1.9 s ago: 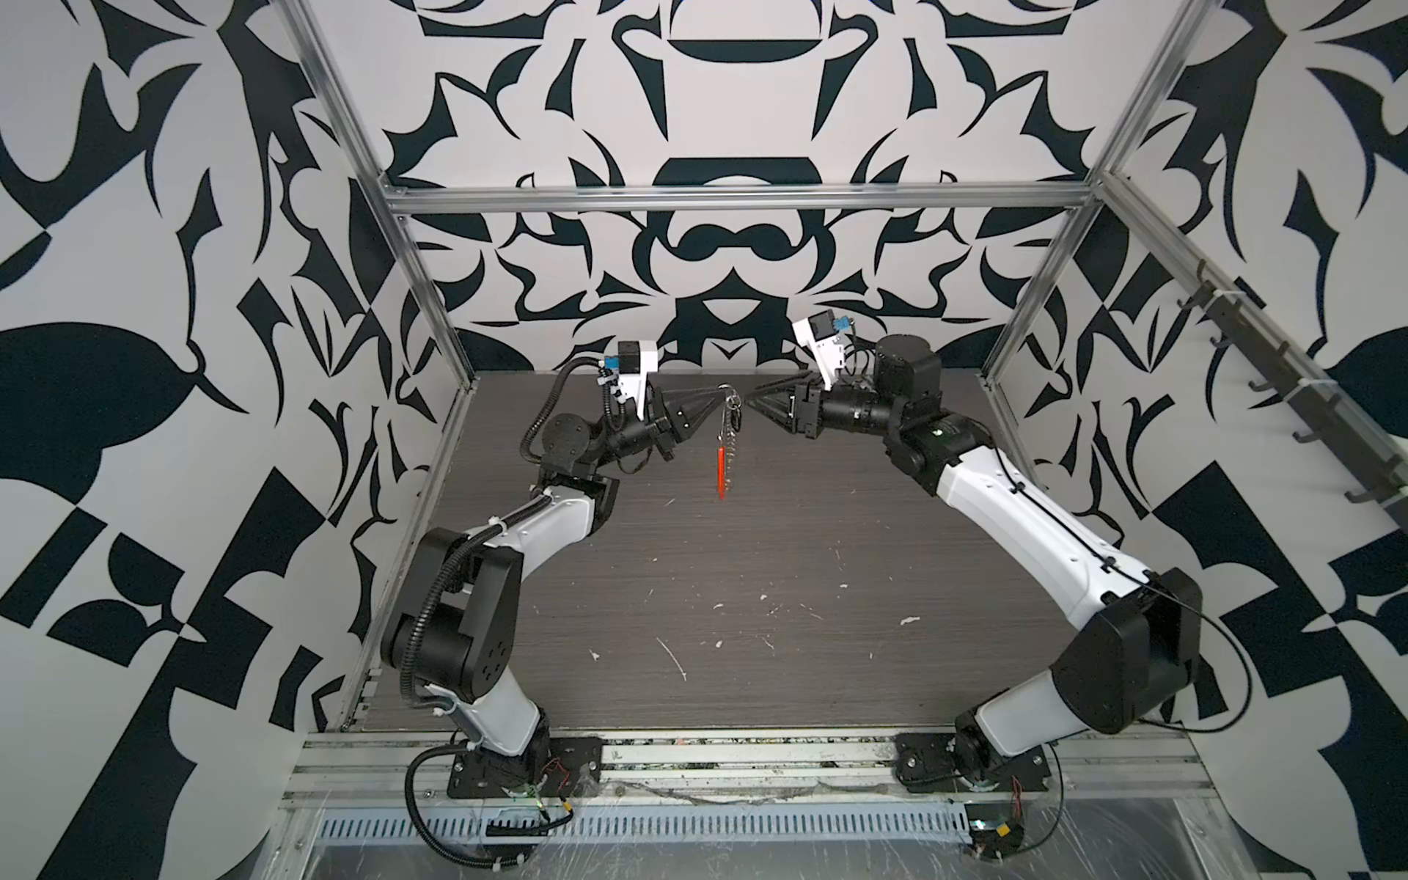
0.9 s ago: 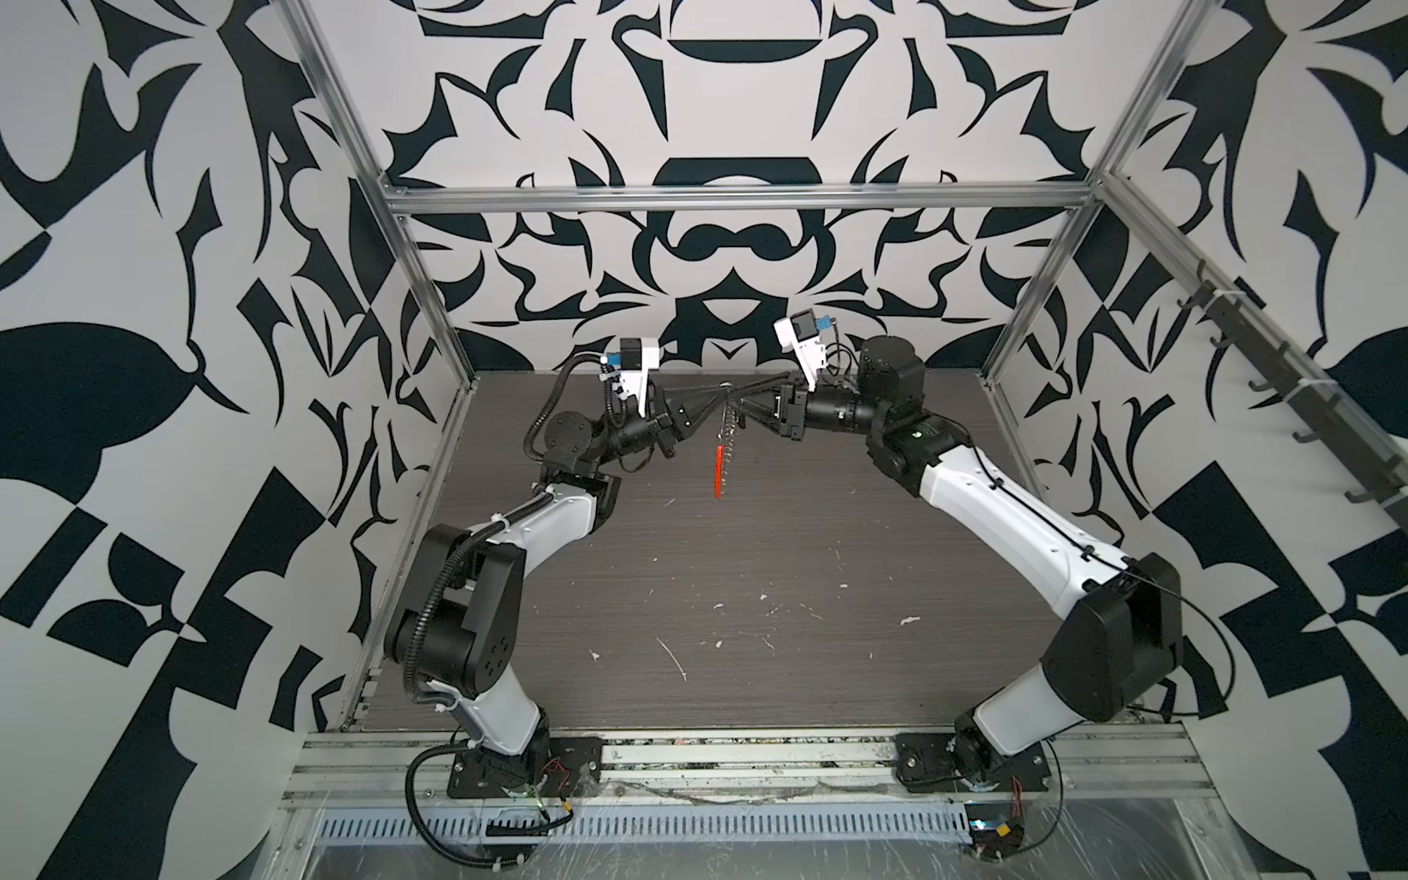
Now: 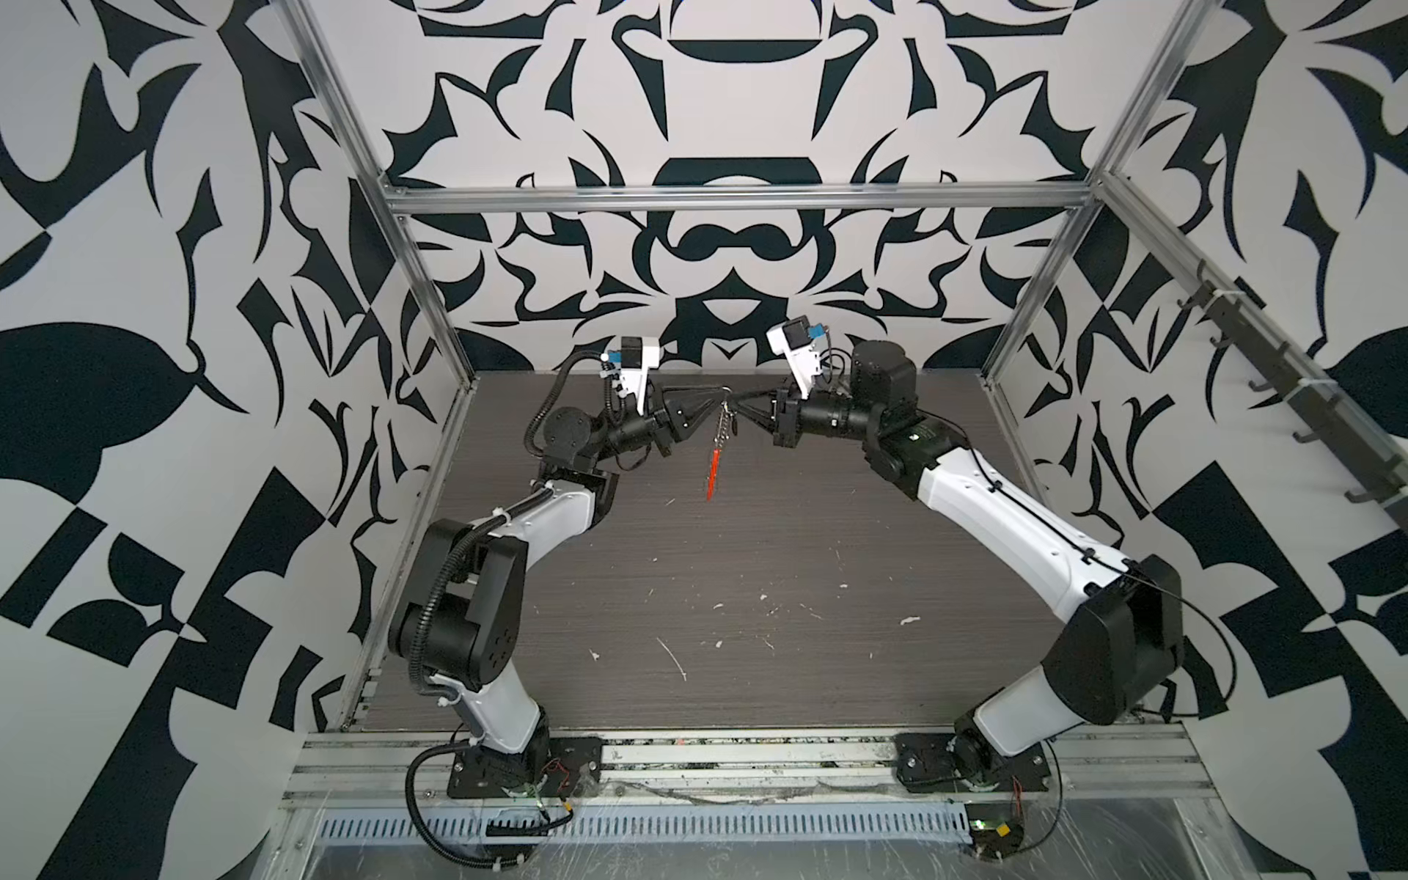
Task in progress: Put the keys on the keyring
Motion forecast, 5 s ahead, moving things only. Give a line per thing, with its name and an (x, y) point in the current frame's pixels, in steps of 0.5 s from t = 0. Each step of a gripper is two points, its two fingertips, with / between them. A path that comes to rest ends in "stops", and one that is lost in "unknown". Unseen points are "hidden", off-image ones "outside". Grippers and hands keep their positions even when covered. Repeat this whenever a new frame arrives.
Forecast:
large keyring with red sleeve: (719, 447) (724, 471) (711, 493) (706, 488) (707, 488) (708, 488) (712, 492) (718, 477) (725, 457) (723, 449) (720, 444)
black-headed key: (733, 422) (733, 451) (726, 469) (724, 471) (724, 470) (724, 469) (726, 467) (731, 448) (738, 425) (740, 416) (736, 412)
robot's left gripper: (721, 388)/(722, 393) (699, 394)/(703, 405) (697, 430)/(700, 442) (701, 426)/(703, 444) (710, 433)/(712, 449) (711, 442)/(711, 450) (712, 445)/(712, 445) (718, 431)/(718, 431) (720, 407)/(720, 407) (720, 401)/(720, 401) (720, 394)/(720, 394)
robot's right gripper: (730, 401)/(730, 401) (731, 431)/(731, 430) (721, 448)/(721, 448) (717, 451)/(717, 451) (714, 453)/(715, 452) (717, 448)/(717, 448) (717, 446)/(717, 446) (755, 397)/(762, 391) (740, 401)/(744, 396) stops

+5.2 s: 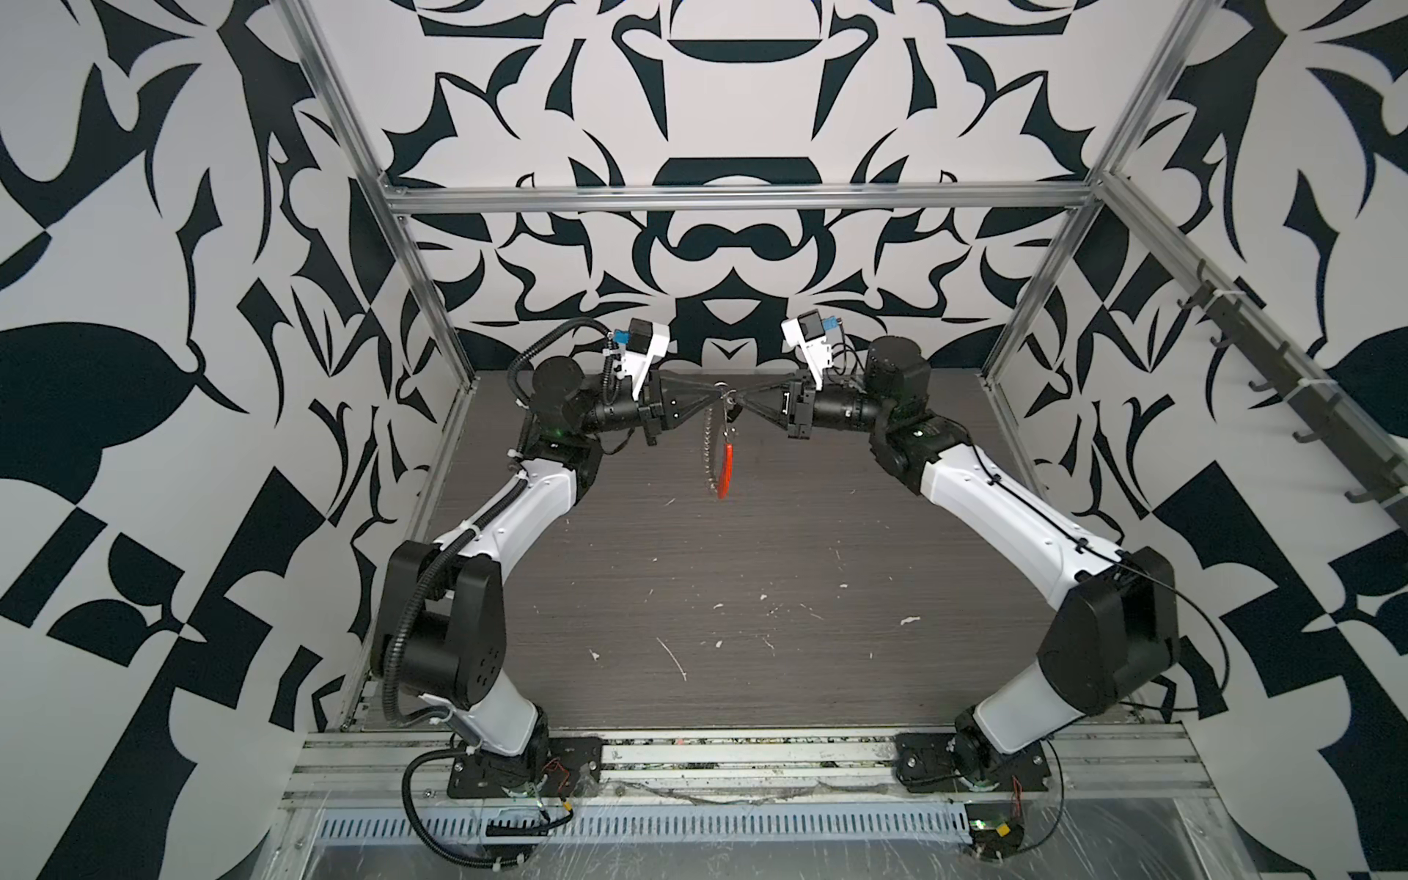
large keyring with red sleeve: (719, 442) (693, 429) (735, 442) (728, 441) (720, 440) (727, 441) (723, 439) (726, 438) (730, 447) (734, 456) (724, 484)
black-headed key: (733, 411) (722, 409) (742, 413) (741, 415) (737, 416) (740, 416) (738, 415) (741, 414) (742, 423) (743, 432) (733, 460)
robot's left gripper: (720, 390)/(720, 390) (721, 382)/(721, 382) (730, 387)/(730, 387) (731, 391)/(731, 391) (730, 390)/(730, 390) (730, 390)/(730, 390) (731, 390)/(731, 390) (732, 392)/(732, 392) (733, 393)/(733, 395) (718, 390)/(720, 398) (709, 414)/(712, 430)
robot's right gripper: (737, 396)/(737, 396) (726, 396)/(726, 396) (746, 406)/(753, 402) (758, 389)/(764, 383) (740, 395)/(744, 390) (741, 392)/(742, 391) (735, 391)/(736, 391) (738, 391)/(738, 391) (744, 395)/(744, 395) (745, 404)/(745, 404) (730, 438)/(730, 438)

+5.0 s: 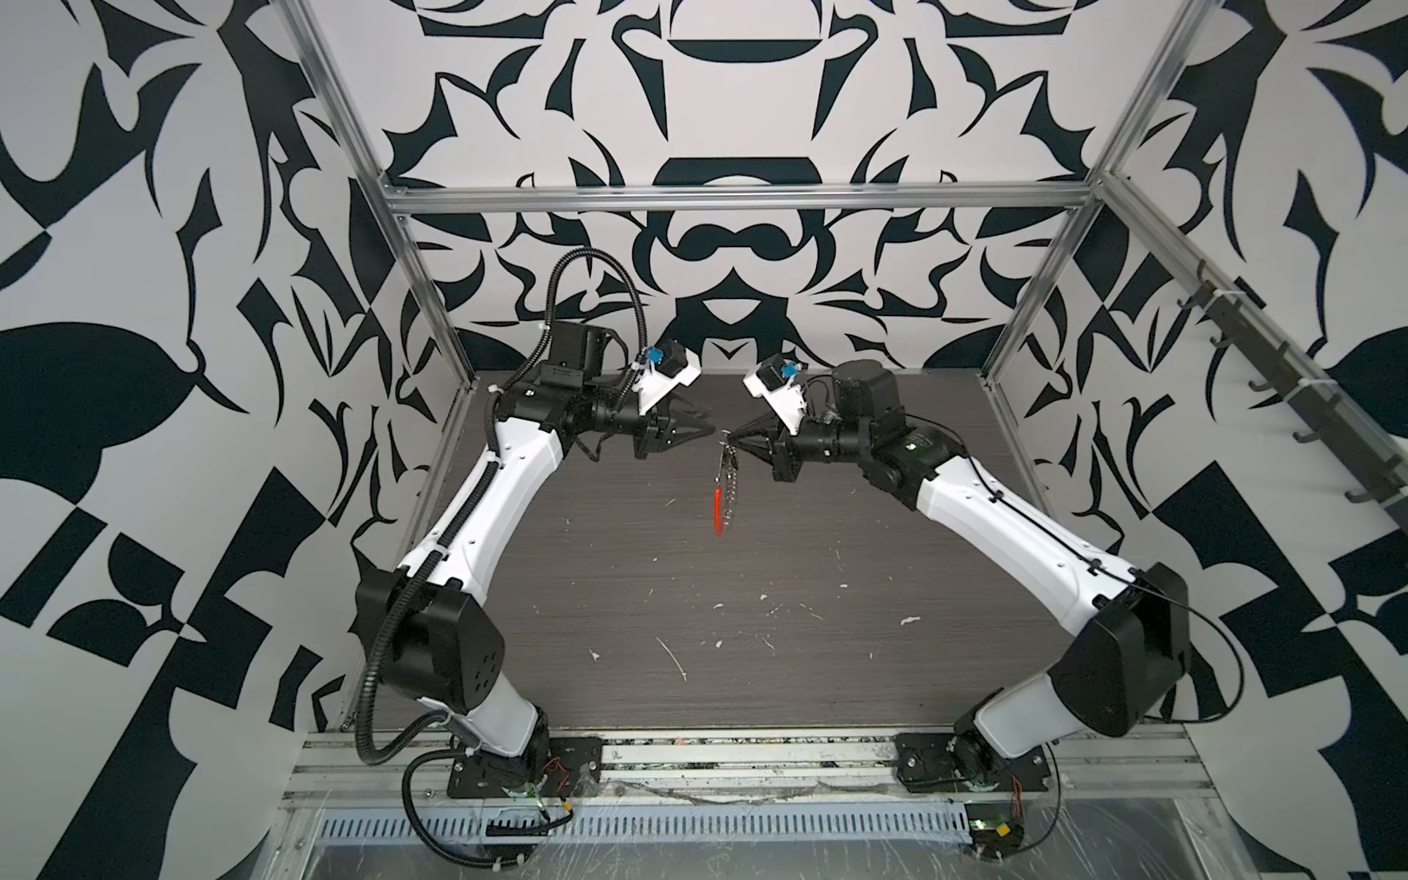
large keyring with red sleeve: (724, 484) (713, 493) (706, 491) (724, 471) (724, 442) (724, 438) (719, 434) (719, 433) (719, 430) (714, 423) (697, 416)
black-headed key: (733, 460) (719, 471) (717, 469) (729, 445) (732, 416) (731, 407) (729, 401) (728, 400) (732, 397) (727, 390) (717, 387)
robot's left gripper: (709, 414)/(712, 429) (707, 437)/(709, 450) (711, 447)/(711, 447) (718, 436)/(718, 436) (715, 387)/(715, 387) (712, 383)/(712, 383) (712, 380)/(712, 380) (713, 377)/(713, 377) (715, 377)/(715, 377) (714, 368)/(714, 368) (712, 361)/(712, 361)
robot's right gripper: (730, 438)/(730, 438) (719, 447)/(719, 447) (717, 445)/(717, 445) (751, 402)/(757, 395) (738, 393)/(742, 388) (735, 385)/(737, 380) (735, 379)/(735, 375) (727, 383)/(727, 380) (727, 377)/(727, 375) (726, 373)/(726, 373) (710, 383)/(710, 381)

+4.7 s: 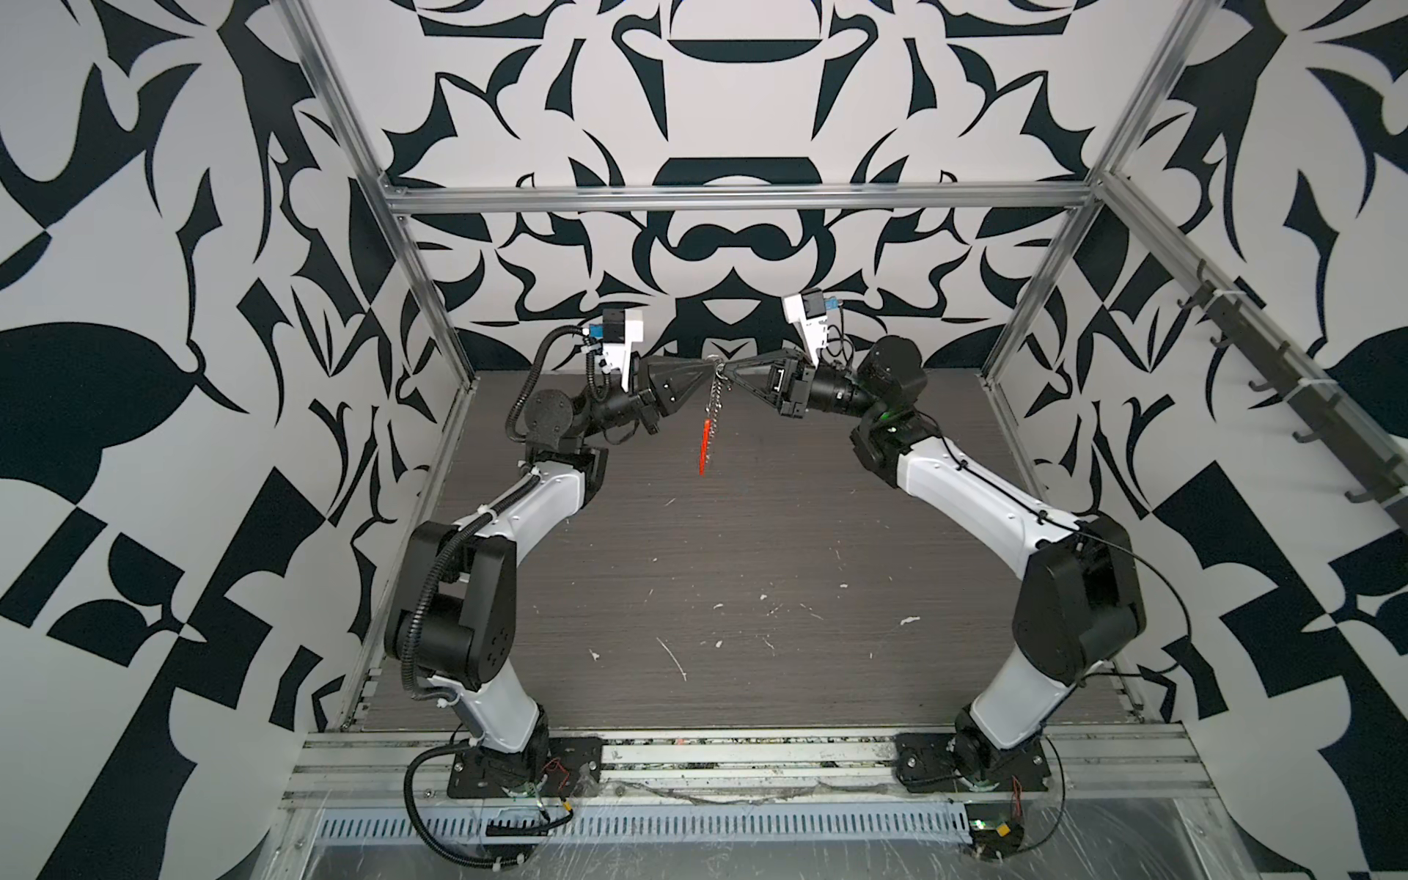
robot's right gripper: (723, 372)/(723, 372) (705, 392)/(705, 389) (738, 388)/(739, 382) (726, 384)/(728, 381) (731, 377)/(732, 373) (735, 367)/(735, 365) (731, 367)/(731, 366) (720, 372)/(719, 371) (739, 371)/(742, 369) (746, 369)/(752, 364) (733, 369)/(737, 364)

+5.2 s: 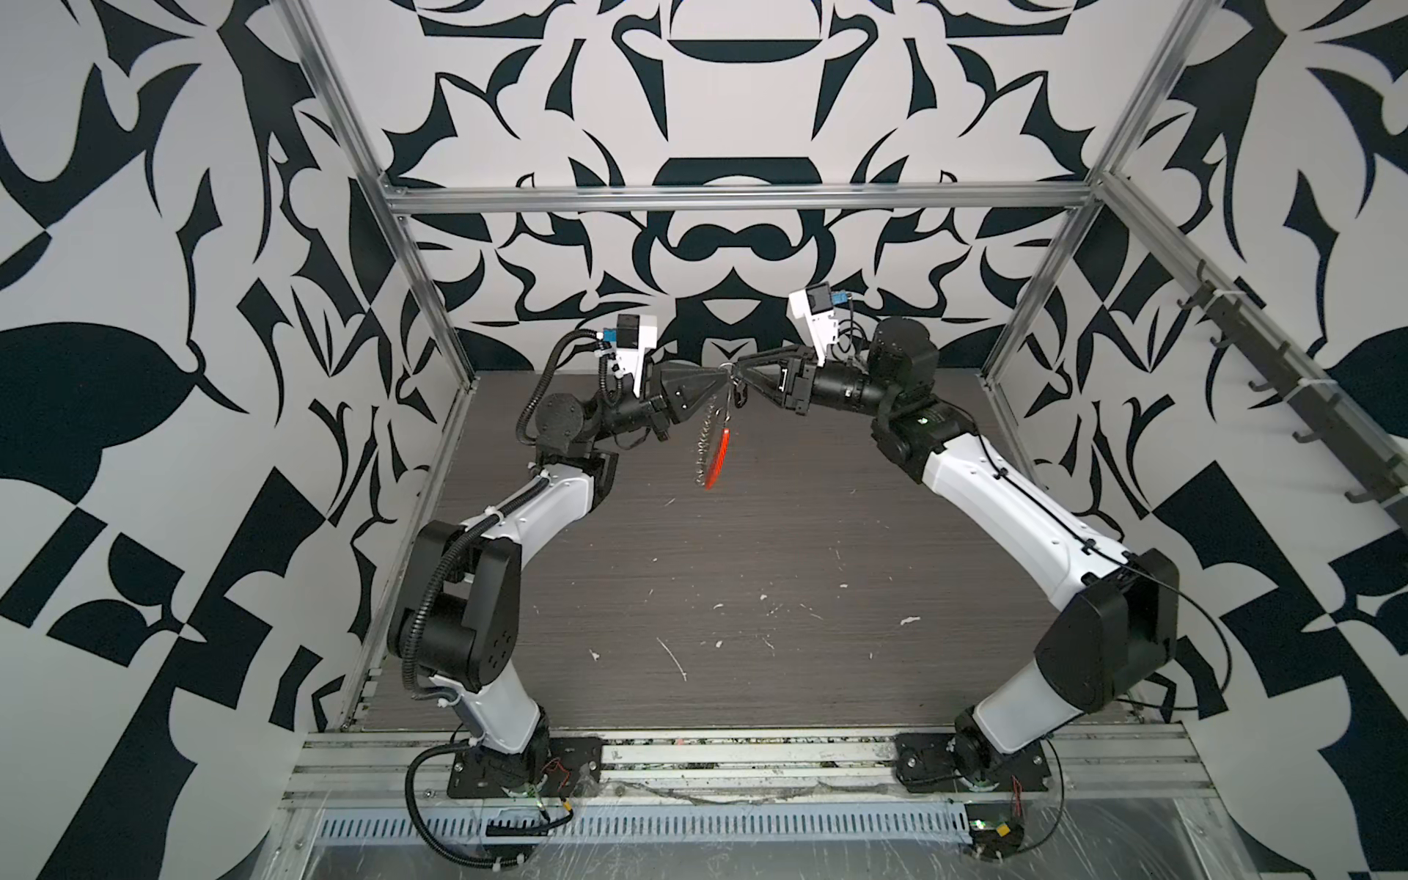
large keyring with red sleeve: (715, 429) (728, 427) (739, 425) (728, 431) (715, 433) (702, 457) (701, 471) (706, 478) (702, 486) (696, 483) (702, 467)
black-headed key: (739, 392) (737, 392) (741, 392) (737, 396) (730, 403) (718, 432) (713, 446) (713, 450) (710, 451) (707, 448) (712, 438)
robot's left gripper: (723, 373)/(723, 373) (724, 374)/(724, 374) (724, 374)/(724, 374) (724, 374)/(724, 374) (718, 369)/(719, 377) (699, 407)/(701, 412) (703, 437)/(705, 442) (698, 437)/(699, 441) (696, 428)/(697, 433) stops
robot's right gripper: (734, 367)/(738, 363) (743, 358)/(747, 351) (737, 363)/(739, 359) (732, 371)/(732, 369) (730, 375)/(730, 375) (721, 409)/(721, 409) (710, 427)/(710, 427) stops

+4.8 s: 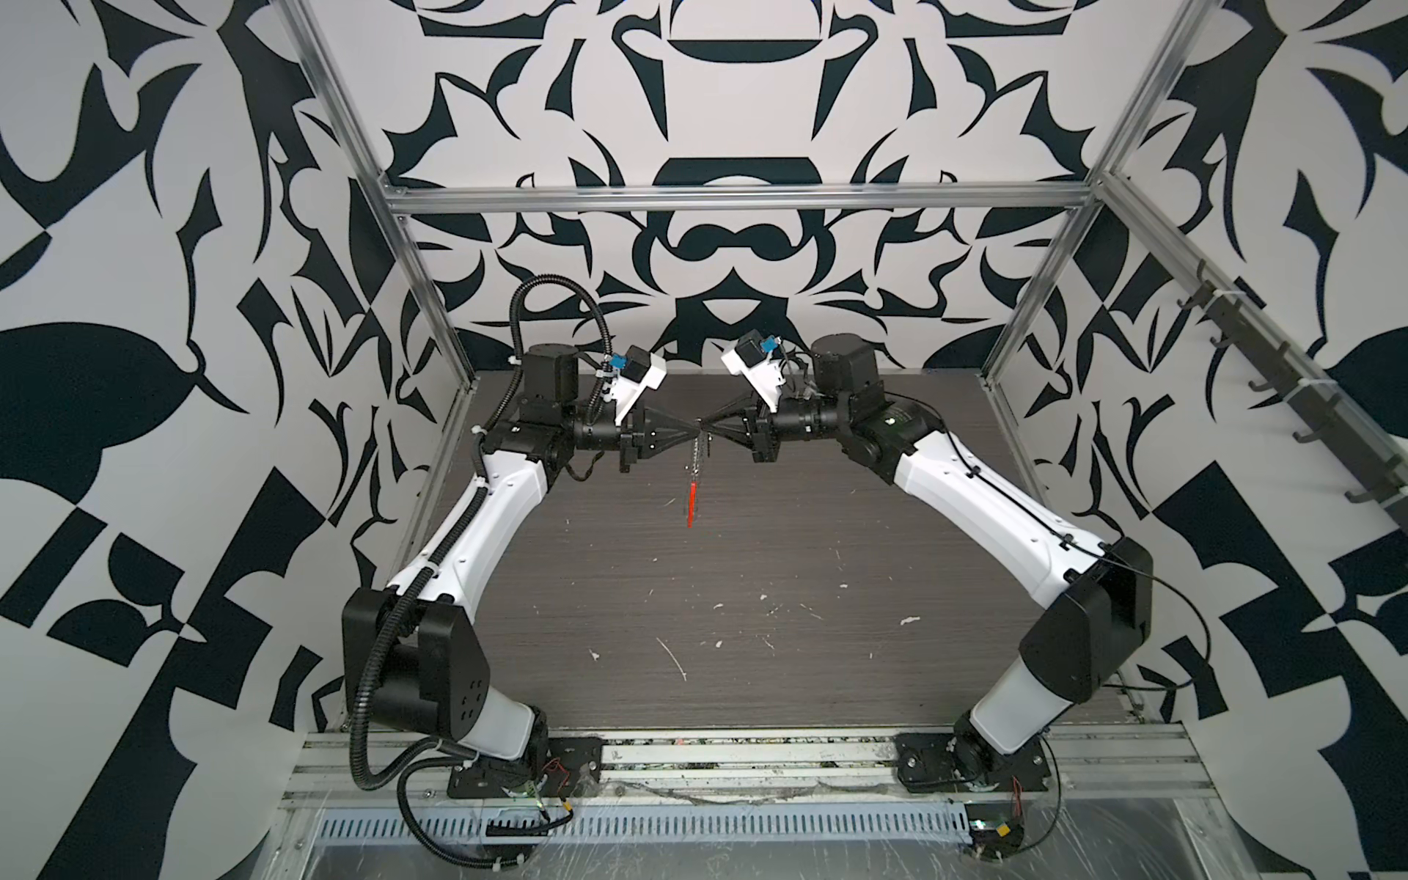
large keyring with red sleeve: (695, 477) (713, 451) (708, 457) (696, 468) (692, 472) (695, 471) (706, 436) (708, 429) (693, 440) stops
black-headed key: (706, 444) (722, 429) (718, 432) (712, 438) (710, 438) (713, 436) (713, 403) stops
robot's left gripper: (700, 431)/(700, 431) (703, 422)/(703, 422) (698, 408)/(700, 417) (701, 409)/(703, 417) (705, 415)/(705, 419) (706, 413)/(706, 413) (700, 381)/(700, 381) (699, 376)/(699, 376) stops
robot's right gripper: (702, 424)/(702, 424) (722, 405)/(722, 405) (720, 410)/(720, 410) (713, 414)/(713, 414) (708, 414)/(708, 414) (712, 408)/(716, 403) (729, 398)/(737, 389) (720, 395)/(729, 382) (707, 389)/(710, 383) (705, 387)/(705, 387) (698, 414)/(705, 402)

